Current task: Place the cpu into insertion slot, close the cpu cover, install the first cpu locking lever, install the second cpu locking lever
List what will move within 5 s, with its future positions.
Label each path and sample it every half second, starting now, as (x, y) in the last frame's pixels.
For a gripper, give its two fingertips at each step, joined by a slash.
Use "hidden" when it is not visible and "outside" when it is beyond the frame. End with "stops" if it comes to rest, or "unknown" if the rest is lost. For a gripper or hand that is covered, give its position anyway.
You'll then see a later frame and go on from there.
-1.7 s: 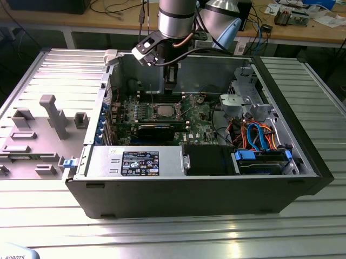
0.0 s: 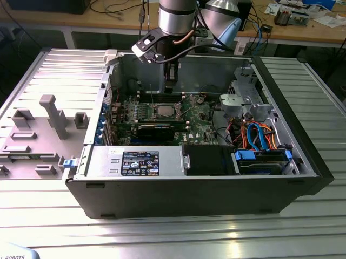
gripper: (168, 92)/(168, 92) (169, 92)/(169, 92) (169, 92)/(169, 92) (169, 92)/(169, 92) (170, 92)/(170, 92) (175, 92)/(175, 92) stops

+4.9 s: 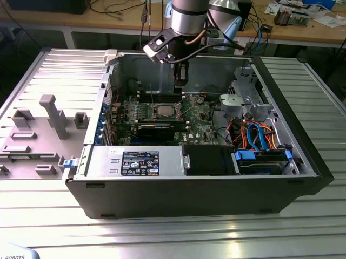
gripper: (177, 92)/(177, 92) (177, 92)/(177, 92) (177, 92)/(177, 92) (177, 92)/(177, 92) (179, 92)/(178, 92) (180, 93)/(180, 93) (183, 93)/(183, 93) (188, 94)/(188, 93) (191, 94)/(191, 94) stops

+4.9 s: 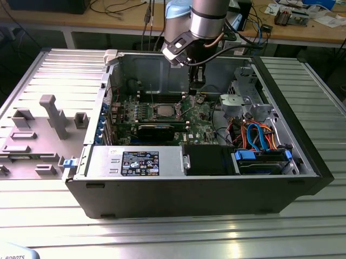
gripper: (192, 94)/(192, 94) (192, 94)/(192, 94) (195, 94)/(195, 94) (198, 94)/(198, 94) (198, 95)/(198, 95) (199, 97)/(199, 97) stops

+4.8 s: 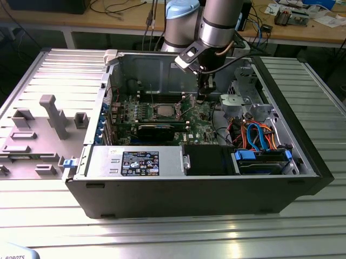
gripper: (200, 99)/(200, 99) (200, 101)/(200, 100) (199, 101)/(199, 101) (197, 101)/(197, 101) (197, 101)/(197, 101) (197, 101)/(197, 101) (196, 101)/(196, 101) (195, 101)/(195, 101) stops

